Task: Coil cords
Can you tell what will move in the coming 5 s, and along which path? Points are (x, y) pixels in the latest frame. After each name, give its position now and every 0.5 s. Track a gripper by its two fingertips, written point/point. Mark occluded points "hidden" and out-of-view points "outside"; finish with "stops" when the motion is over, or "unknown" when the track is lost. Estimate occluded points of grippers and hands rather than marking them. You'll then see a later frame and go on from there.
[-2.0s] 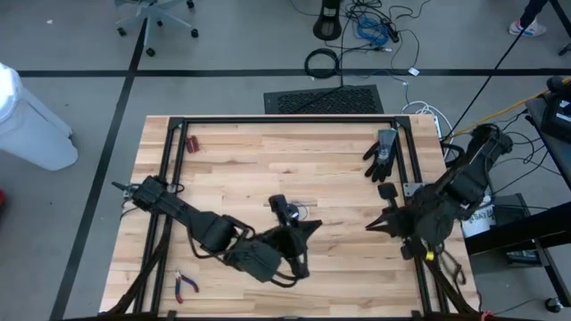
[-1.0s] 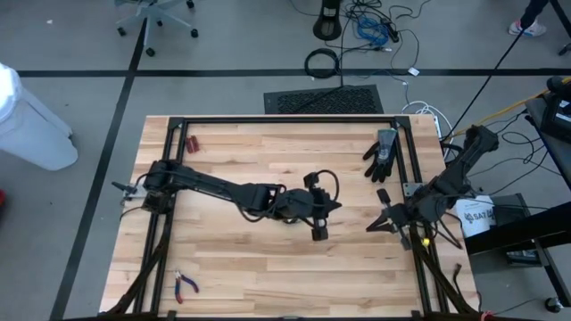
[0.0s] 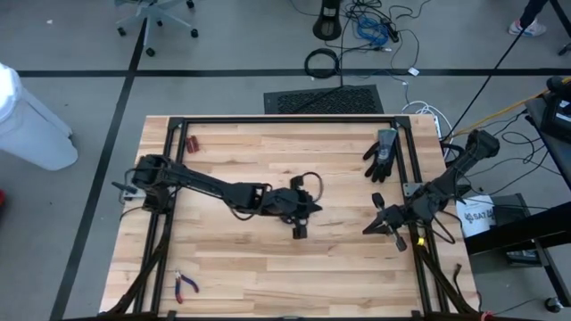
robot's left gripper: (323, 210)/(323, 210) (292, 198)/(292, 198) (264, 193)/(264, 193) (252, 191)/(252, 191) (241, 190)/(241, 190) (236, 188)/(236, 188) (231, 190)/(231, 190) (227, 193)/(227, 193) (223, 192)/(223, 192) (224, 192)/(224, 192) (223, 199)/(223, 199)
robot's right gripper: (363, 233)/(363, 233) (362, 232)/(362, 232) (360, 228)/(360, 228) (358, 219)/(358, 219) (358, 219)/(358, 219) (358, 219)/(358, 219) (357, 217)/(357, 217) (358, 218)/(358, 218) (357, 216)/(357, 216) (357, 216)/(357, 216) (354, 209)/(354, 209)

